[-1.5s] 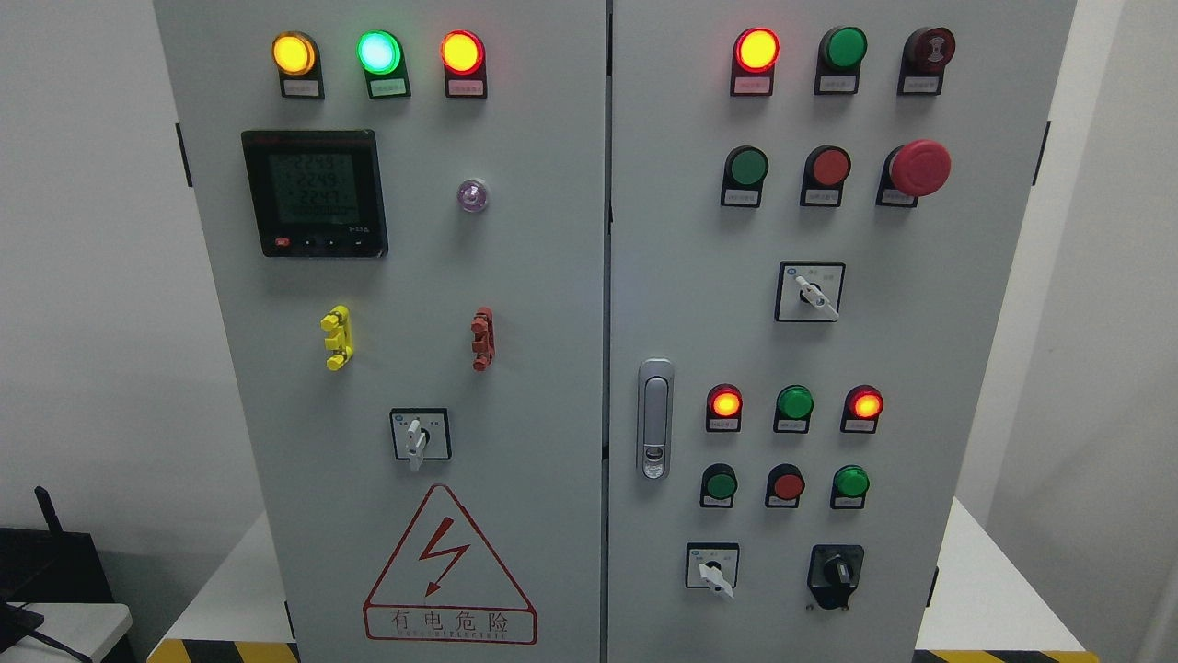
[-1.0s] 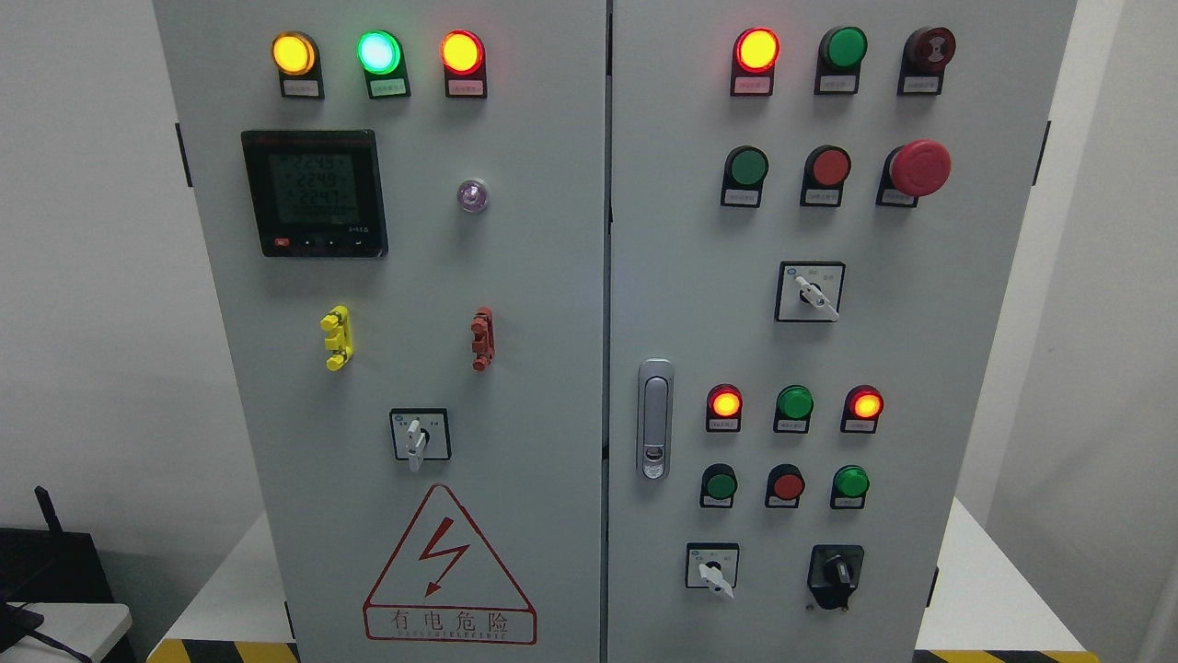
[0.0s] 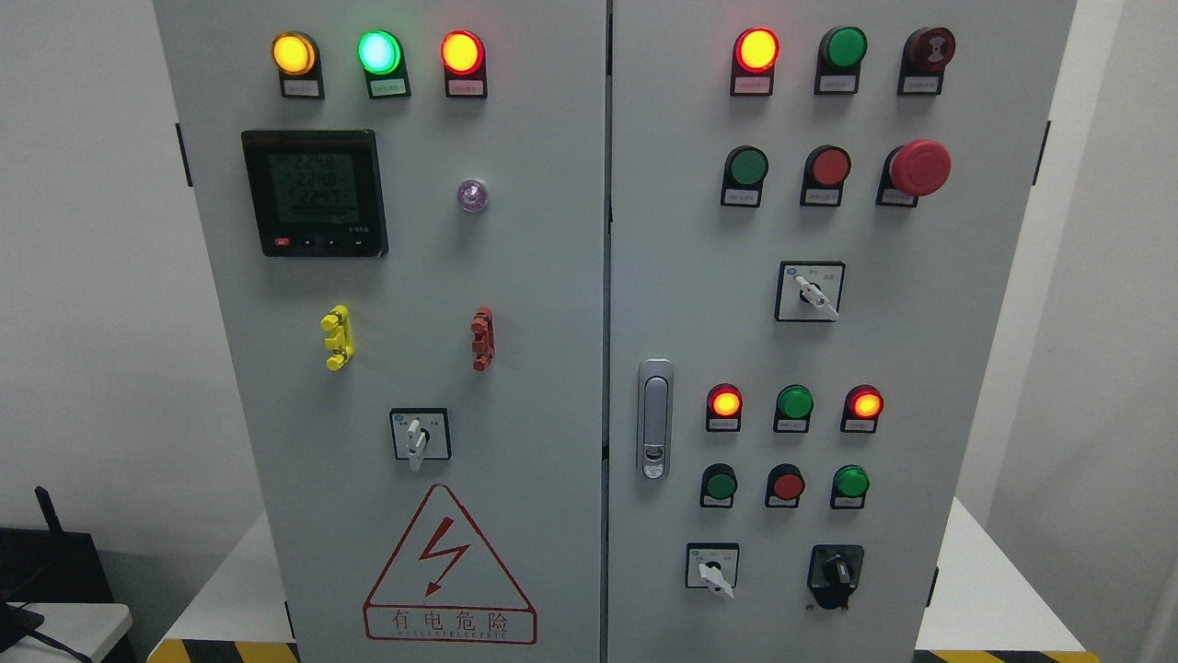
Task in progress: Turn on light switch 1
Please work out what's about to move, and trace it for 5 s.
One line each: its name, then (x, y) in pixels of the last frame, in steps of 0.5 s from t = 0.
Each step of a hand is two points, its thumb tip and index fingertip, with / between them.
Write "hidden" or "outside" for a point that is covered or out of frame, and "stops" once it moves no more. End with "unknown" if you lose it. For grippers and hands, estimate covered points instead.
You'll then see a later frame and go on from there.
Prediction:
grey five-fingered robot hand: outside outside outside outside outside outside (162, 652)/(152, 614) (261, 616)/(274, 576) (351, 577)/(384, 538) (371, 554)/(386, 532) (391, 532)/(386, 526)

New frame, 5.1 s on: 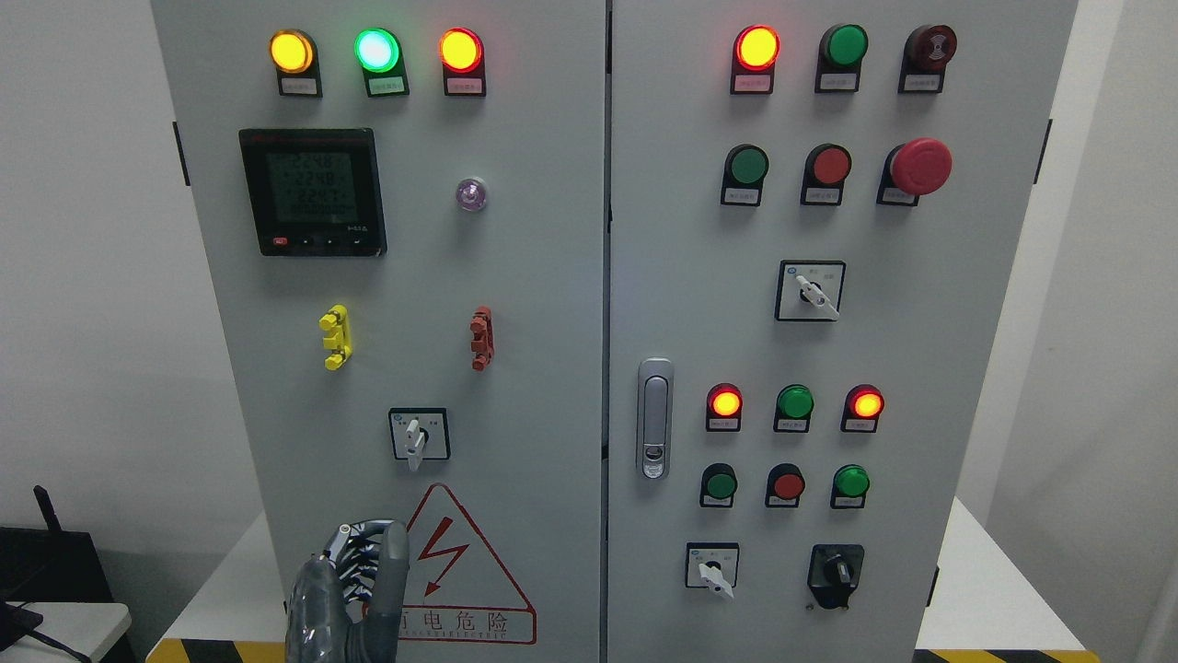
grey five-fingered robot hand: (396, 527)/(387, 525) (400, 512)/(388, 514) (404, 498)/(390, 503) (408, 482)/(394, 491) (411, 465)/(399, 475) (412, 456)/(399, 465) (414, 453)/(402, 461) (418, 447)/(405, 456) (420, 442)/(405, 455) (420, 437)/(406, 453) (420, 433)/(407, 451)

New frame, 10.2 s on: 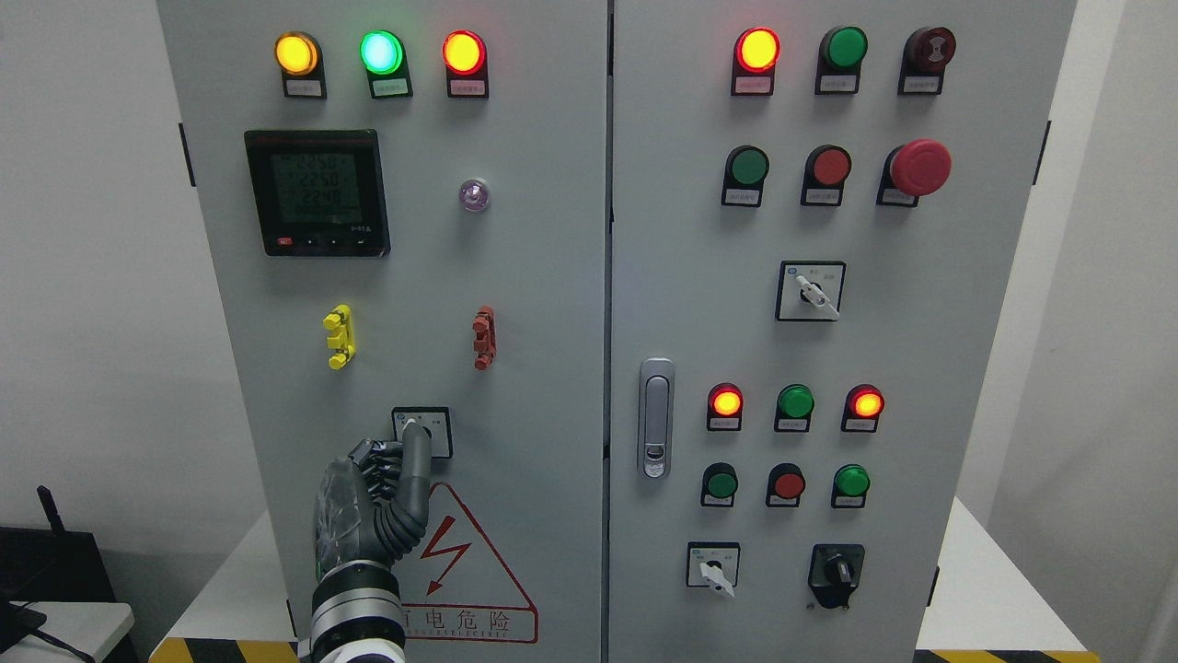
grey five-fingered robot hand: (414, 427)/(409, 448) (409, 426)/(409, 448) (403, 424)/(409, 448) (399, 424)/(409, 448) (410, 418)/(400, 444) (412, 418)/(394, 442) (412, 424)/(398, 451) (422, 452)/(405, 478) (432, 481)/(413, 505) (434, 533)/(413, 550) (405, 661)/(383, 656)

